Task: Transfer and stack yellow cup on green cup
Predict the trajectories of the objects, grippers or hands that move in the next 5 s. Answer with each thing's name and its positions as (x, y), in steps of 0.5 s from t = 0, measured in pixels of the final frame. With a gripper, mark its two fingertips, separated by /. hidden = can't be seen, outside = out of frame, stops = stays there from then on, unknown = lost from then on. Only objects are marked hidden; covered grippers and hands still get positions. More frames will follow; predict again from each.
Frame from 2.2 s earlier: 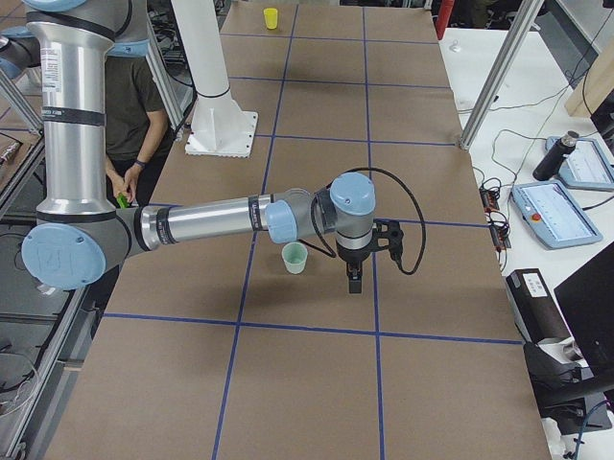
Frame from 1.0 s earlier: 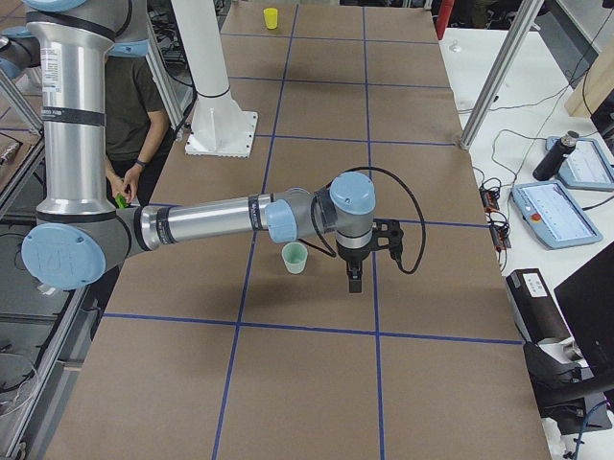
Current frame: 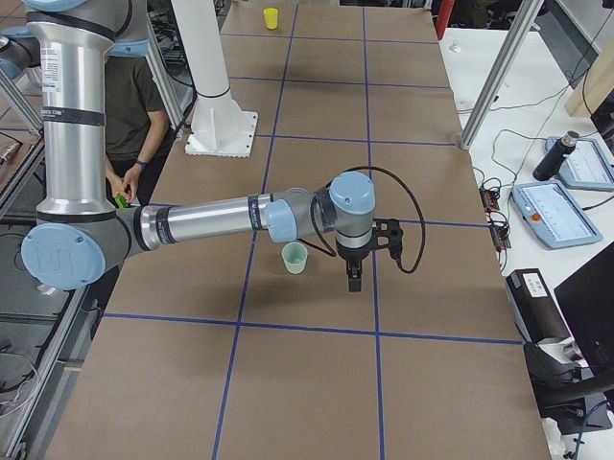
robot's left gripper: outside/(341, 4) outside/(341, 4) outside/(340, 4) outside/(341, 3) outside/(348, 4) (344, 5)/(354, 12) (339, 15)/(352, 22) (316, 16)/(331, 22) (295, 16)/(311, 18) (283, 16)/(298, 14) (271, 21)/(286, 19)
robot's right gripper: (353, 256)/(355, 287) (353, 257)/(355, 288) (353, 257)/(355, 289) (353, 258)/(354, 289) (353, 260)/(354, 292) (353, 262)/(355, 294) (351, 259)/(352, 290) (345, 254)/(348, 283) (342, 249)/(346, 277) (338, 246)/(343, 274) (334, 242)/(340, 269)

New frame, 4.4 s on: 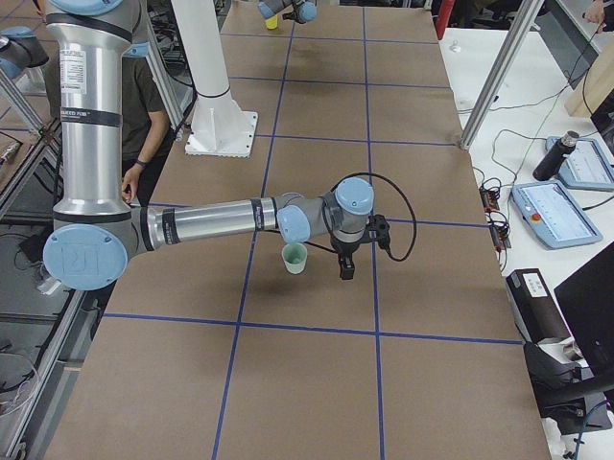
robot's left gripper: (286, 16)/(301, 15) (274, 20)/(289, 17) (267, 24)/(281, 21) (264, 22)/(279, 20) (264, 21)/(278, 19) (262, 20)/(277, 18) (262, 20)/(276, 18) (263, 20)/(274, 18) (263, 13)/(274, 12) (270, 0)/(281, 1) outside
robot's right gripper: (338, 247)/(344, 275) (335, 242)/(341, 270) (332, 242)/(338, 269) (332, 241)/(338, 268) (332, 240)/(338, 267) (331, 237)/(338, 264) (331, 237)/(337, 264) (331, 237)/(337, 264) (331, 236)/(337, 263) (330, 235)/(337, 262) (328, 230)/(335, 257)

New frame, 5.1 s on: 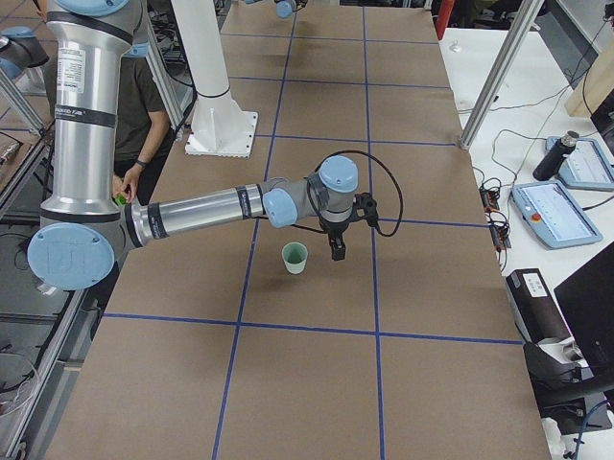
yellow cup: hidden hidden (356, 28) (368, 56) (381, 83) (379, 99) (369, 108) (358, 116) (355, 118) (353, 120) (351, 122)
robot's left gripper: outside (319, 11)/(328, 15) (357, 25)/(364, 31) (381, 53)/(387, 61) (386, 87)/(389, 93) (383, 99)/(382, 105) (375, 105)/(369, 111) (366, 114)/(358, 121) (362, 119)/(352, 126) (358, 120)/(347, 127) (357, 121)/(346, 127)
robot's right gripper: (328, 230)/(335, 256) (330, 229)/(337, 256) (332, 232)/(339, 259) (335, 233)/(342, 260) (347, 220)/(355, 247) (361, 188)/(370, 214) (365, 145)/(371, 169) (370, 124)/(376, 146) (376, 113)/(382, 134) (373, 108)/(379, 127) (362, 111)/(369, 130)

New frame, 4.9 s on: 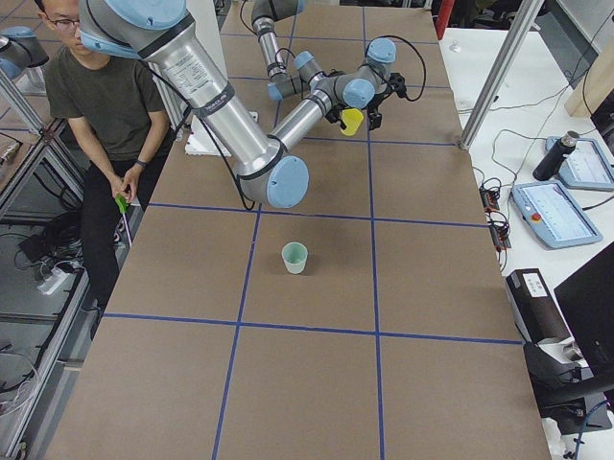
yellow cup: (351, 122) (350, 123) (348, 124) (347, 124) (346, 124) (345, 124) (348, 127) (356, 131) (364, 136) (354, 163) (339, 197)
robot's left gripper: (357, 121)/(346, 127) (356, 122)/(345, 128) (356, 122)/(345, 128) (356, 122)/(344, 128) (354, 123)/(343, 129) (353, 124)/(342, 130) (353, 122)/(337, 130) (353, 121)/(337, 129) (352, 120)/(336, 128) (357, 118)/(342, 126) (386, 105)/(378, 115)
robot's right gripper: (363, 110)/(371, 129) (357, 115)/(364, 132) (354, 117)/(360, 134) (353, 120)/(358, 135) (352, 125)/(354, 130) (348, 124)/(350, 128) (346, 126)/(346, 127) (349, 125)/(349, 126) (365, 137)/(365, 138) (367, 171)/(367, 172) (341, 215)/(340, 216)

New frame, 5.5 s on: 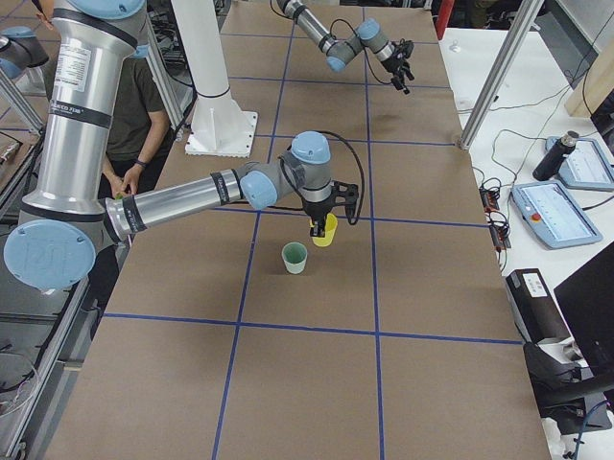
yellow cup: (324, 230) (312, 235) (306, 238) (301, 241) (300, 245) (299, 248) stops
robot's left gripper: (411, 80)/(407, 93) (416, 56)/(415, 69) (411, 53)/(411, 66) (409, 54)/(409, 67) (409, 55)/(409, 67) (409, 55)/(409, 67) (409, 55)/(409, 67) (404, 43)/(403, 53) (382, 20)/(381, 28) (363, 11)/(360, 19) outside/(350, 7)
robot's right gripper: (322, 234)/(322, 235) (310, 240)/(310, 241) (301, 244)/(301, 245) (299, 247)/(299, 248) (298, 249)/(297, 250) (295, 249)/(294, 251) (301, 244)/(299, 256) (313, 231)/(309, 257) (340, 241)/(335, 269) (346, 249)/(343, 278) (348, 248)/(348, 277)

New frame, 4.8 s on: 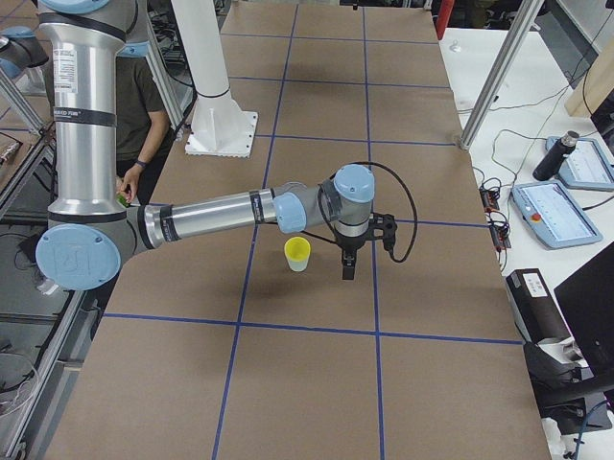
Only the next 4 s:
robot's left gripper: (358, 0)/(354, 10) outside/(343, 8) (340, 3)/(337, 10) (345, 1)/(343, 8) (349, 0)/(346, 8) outside/(348, 7) outside/(350, 4) stops
robot's right gripper: (348, 248)/(348, 277) (348, 249)/(347, 278) (347, 252)/(346, 280) (338, 261)/(334, 290) stops

